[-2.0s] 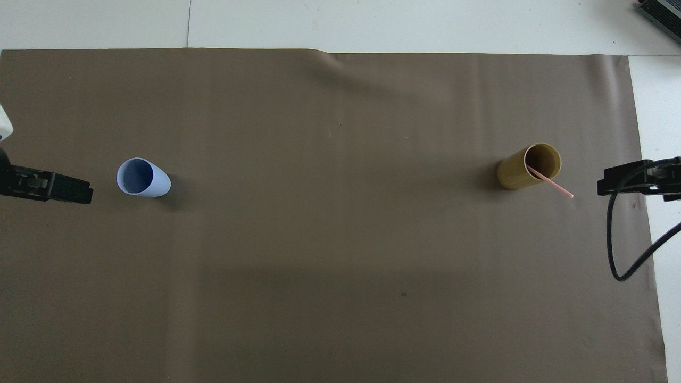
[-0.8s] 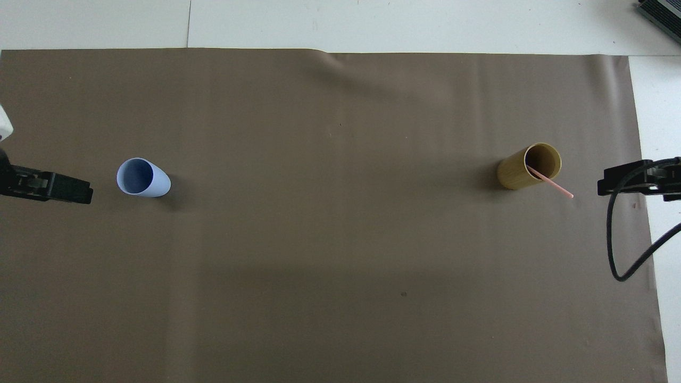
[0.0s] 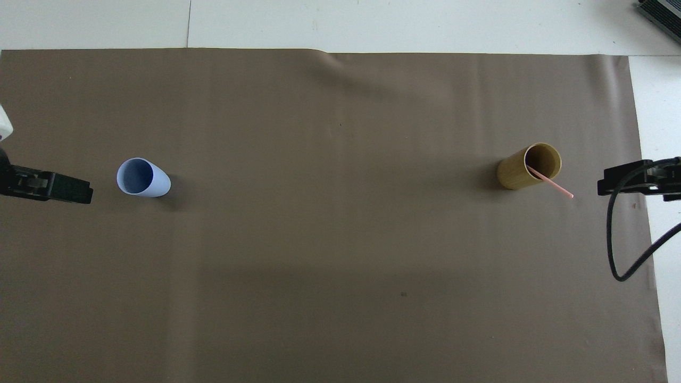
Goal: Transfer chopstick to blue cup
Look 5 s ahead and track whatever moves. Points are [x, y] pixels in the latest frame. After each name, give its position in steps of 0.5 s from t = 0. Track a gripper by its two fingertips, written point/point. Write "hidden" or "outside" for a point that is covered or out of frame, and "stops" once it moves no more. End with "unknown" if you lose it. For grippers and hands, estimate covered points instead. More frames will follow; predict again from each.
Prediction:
blue cup: [143, 178] [143, 178] [143, 178] [143, 178] [143, 178] [143, 178] [143, 178] [143, 179] [156, 178] [208, 180] [273, 192]
robot's left gripper: [83, 194]/[20, 187] [83, 194]/[19, 187] [83, 192]/[19, 185] [64, 163]/[1, 161] [94, 149]/[44, 149] [122, 167]/[79, 169] [135, 175]/[95, 177] [137, 181]/[115, 182] [138, 186]/[137, 187] [199, 184]/[198, 185] [266, 199]/[265, 199]

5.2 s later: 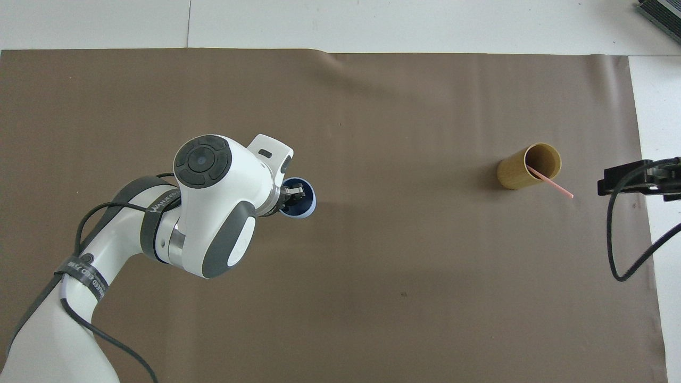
blue cup: [297, 198] [323, 217] [322, 220] stops
robot's left gripper: [283, 205]/[282, 206] [309, 224]/[307, 225] [313, 222]/[299, 228] [313, 207]/[277, 223] [246, 183]/[195, 192] [177, 178]/[121, 171] [122, 209]/[62, 191] [92, 212]/[32, 197] [91, 187]/[29, 173] [85, 185]/[22, 179] [74, 199]/[11, 195]
robot's right gripper: [665, 192]/[603, 187] [665, 192]/[603, 187] [665, 192]/[603, 187] [665, 192]/[603, 187] [665, 193]/[603, 187] [665, 193]/[603, 187] [665, 193]/[603, 187] [665, 193]/[603, 187] [668, 202]/[606, 196] [636, 192]/[584, 191] [589, 190]/[544, 190]

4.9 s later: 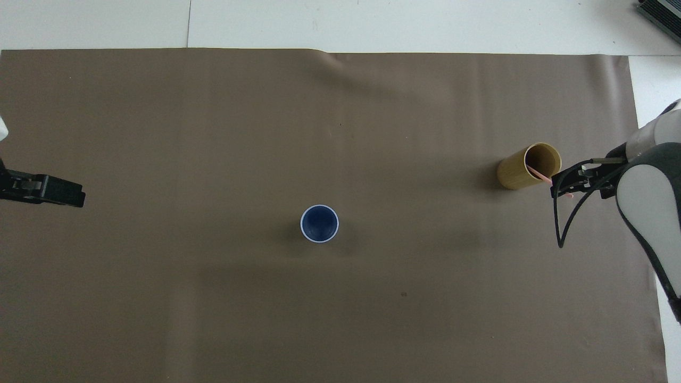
pink chopstick: [548, 180] [548, 180] [548, 179] [549, 177] [558, 178] [576, 186] [508, 199] [432, 209] hidden [317, 240] [317, 241]
robot's left gripper: [75, 199]/[13, 194] [75, 200]/[12, 195] [72, 193]/[9, 188] [69, 183]/[5, 179] [56, 190]/outside stops
robot's right gripper: [598, 192]/[552, 191] [579, 193]/[537, 194] [565, 197]/[546, 197] [558, 197]/[555, 197] [571, 196]/[567, 195] [607, 209]/[603, 209] [513, 222]/[509, 220] [393, 231]/[389, 227] [305, 251]/[302, 247] [305, 255]/[302, 251] [309, 249]/[306, 246]

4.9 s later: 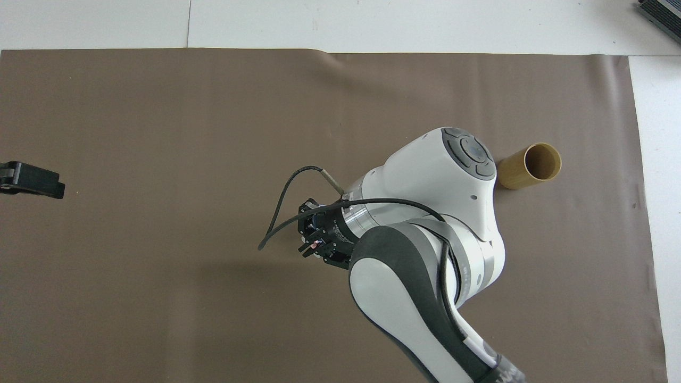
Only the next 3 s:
robot's right gripper: [307, 252]/[304, 248] [318, 257]/[298, 232] [380, 215]/[343, 183] [472, 165]/[423, 153] [563, 159]/[506, 146] [635, 165]/[573, 151] [676, 174]/[613, 167]

